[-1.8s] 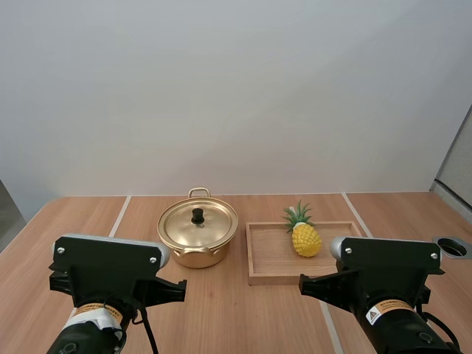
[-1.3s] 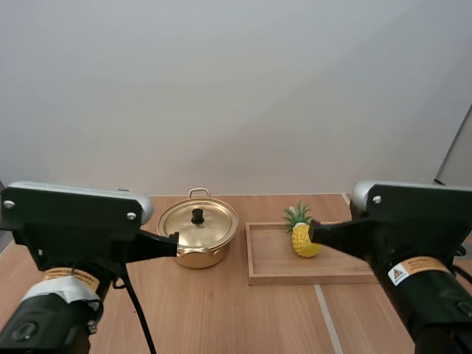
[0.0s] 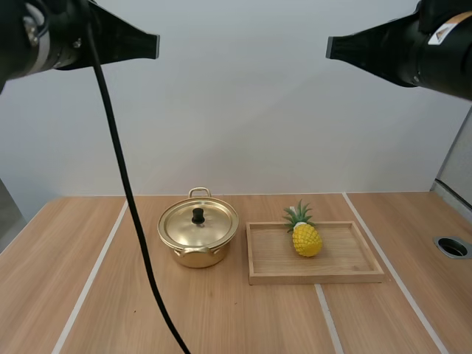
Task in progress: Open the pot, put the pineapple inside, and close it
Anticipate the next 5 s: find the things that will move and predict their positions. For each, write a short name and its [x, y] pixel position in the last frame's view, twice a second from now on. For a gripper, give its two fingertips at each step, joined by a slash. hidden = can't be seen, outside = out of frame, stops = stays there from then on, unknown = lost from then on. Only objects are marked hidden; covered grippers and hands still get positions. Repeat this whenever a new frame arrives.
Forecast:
robot's left gripper: [90, 21]/[90, 21] [111, 90]/[111, 90] [113, 104]/[113, 104] [81, 111]/[133, 126] [82, 102]/[134, 119] [134, 130]/[172, 149] [155, 153]/[185, 171] [171, 157]/[198, 174] [179, 179]/[200, 196] [192, 198]/[211, 215] [192, 202]/[211, 219]
robot's right gripper: [385, 39]/[385, 39] [351, 123]/[351, 123] [346, 138]/[346, 138] [329, 136]/[365, 142] [326, 128]/[373, 135] [326, 127]/[372, 134] [321, 135]/[367, 143] [322, 140]/[368, 148] [315, 138]/[361, 147] stops

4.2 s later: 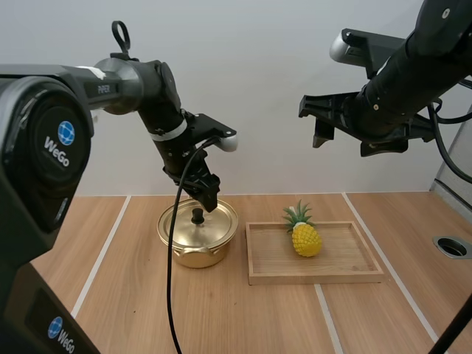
gold pot lid with black knob: [198, 223] [198, 223] [198, 223] [196, 213] [189, 159] [182, 105] [176, 62] hidden hidden hidden hidden
robot's left gripper: [190, 187]/[211, 204] [193, 199]/[212, 216] [192, 203]/[211, 220] [192, 204]/[211, 221] [195, 210]/[202, 216] [189, 173]/[198, 180] [162, 8]/[177, 17] outside outside outside outside
robot's right gripper: [315, 138]/[361, 147] [315, 138]/[361, 147] [315, 138]/[361, 147] [315, 138]/[360, 147] [312, 137]/[357, 147] [312, 137]/[357, 147] [312, 138]/[357, 148] [312, 138]/[357, 148] [312, 138]/[357, 148] [306, 164]/[347, 171] [302, 226]/[341, 232]

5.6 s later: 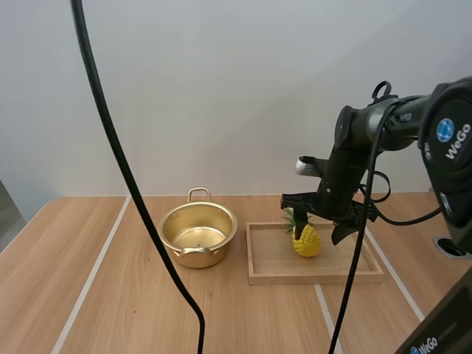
yellow toy pineapple: [304, 232] [304, 232] [304, 232] [304, 232] [302, 232] [299, 232] [296, 229] [290, 207] [280, 177] [259, 171] [221, 177]
robot's right gripper: [296, 233]/[332, 238] [292, 222]/[326, 227] [287, 229]/[320, 233] [287, 238]/[318, 242] [289, 240]/[321, 242] [288, 239]/[320, 242] [280, 236]/[308, 243] [270, 211]/[297, 220] [268, 183]/[297, 193] [245, 178]/[269, 177] [214, 179]/[237, 176]

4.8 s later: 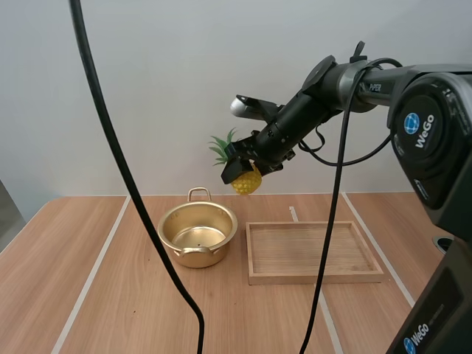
yellow toy pineapple: [238, 168] [204, 190] [206, 209] [205, 212] [205, 224] [202, 230] [200, 233] stops
robot's right gripper: [227, 177]/[250, 176] [188, 200]/[209, 188] [199, 221]/[216, 204] [196, 221]/[213, 204] [198, 237]/[214, 221] [196, 247]/[212, 232] [188, 253]/[205, 236] [181, 255]/[197, 235] [179, 233]/[196, 212] [186, 213]/[203, 191] [219, 170]/[243, 151]

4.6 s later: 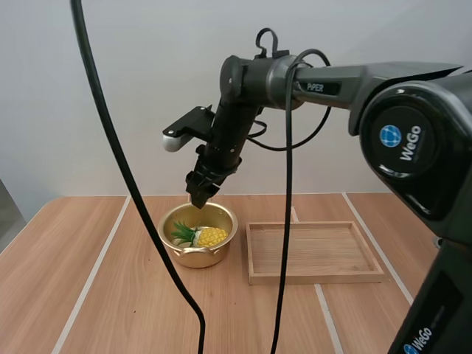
gold pot lid with black knob: hidden hidden hidden hidden hidden hidden hidden hidden [187, 176] [190, 207] [193, 210]
robot's left gripper: outside outside outside outside outside outside [133, 67]/[151, 72] [154, 110]/[168, 117] [185, 158]/[196, 163] [187, 192]/[197, 197] [192, 194]/[201, 199]
robot's right gripper: [193, 204]/[212, 183] [232, 153]/[259, 134] [306, 79]/[353, 61] [360, 50]/[361, 50] [363, 53]/[363, 53] stops

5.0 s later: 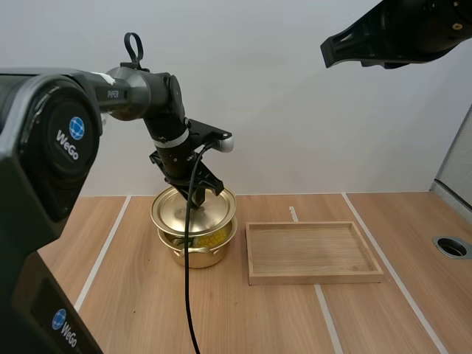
gold pot lid with black knob: [193, 210] [196, 211] [198, 214] [199, 216] [198, 215] [198, 217] [198, 221] stops
robot's left gripper: [191, 195]/[201, 200] [194, 195]/[203, 200] [195, 199]/[204, 204] [196, 203]/[205, 207] [196, 193]/[205, 197] [195, 201]/[204, 206] [194, 210]/[204, 214] [194, 211]/[203, 215] [194, 211]/[203, 215] [184, 207]/[209, 219] [178, 169]/[205, 183]

